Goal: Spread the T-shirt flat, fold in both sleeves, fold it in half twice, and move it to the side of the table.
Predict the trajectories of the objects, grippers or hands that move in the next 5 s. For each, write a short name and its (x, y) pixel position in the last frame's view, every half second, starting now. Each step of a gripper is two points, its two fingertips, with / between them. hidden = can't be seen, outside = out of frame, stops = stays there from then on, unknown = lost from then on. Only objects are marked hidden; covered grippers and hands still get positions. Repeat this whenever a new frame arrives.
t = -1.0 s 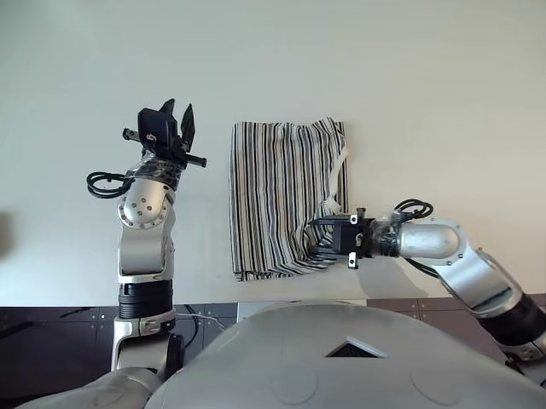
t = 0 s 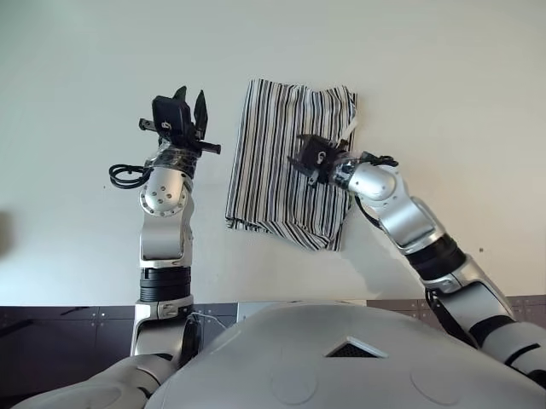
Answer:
striped T-shirt: (293, 163) (296, 164) (301, 163) (301, 163) (301, 163) (299, 162) (297, 157) (293, 148) (289, 140) (317, 134) (389, 120)
left gripper: (185, 86)/(202, 89) (189, 130)/(203, 139) (229, 205)/(234, 226) (250, 207)/(248, 229) (252, 215)/(250, 229) (247, 212)/(245, 216) (239, 165)/(237, 163) (237, 125)/(236, 121) (207, 98)/(214, 96) (154, 84)/(172, 83) outside
right gripper: (288, 158)/(298, 136) (337, 206)/(345, 186) (379, 221)/(381, 200) (355, 234)/(348, 211) (345, 239)/(340, 218) (347, 216)/(345, 212) (348, 161)/(348, 157) (343, 122)/(345, 118) (308, 109)/(315, 98) (269, 101)/(282, 79) outside

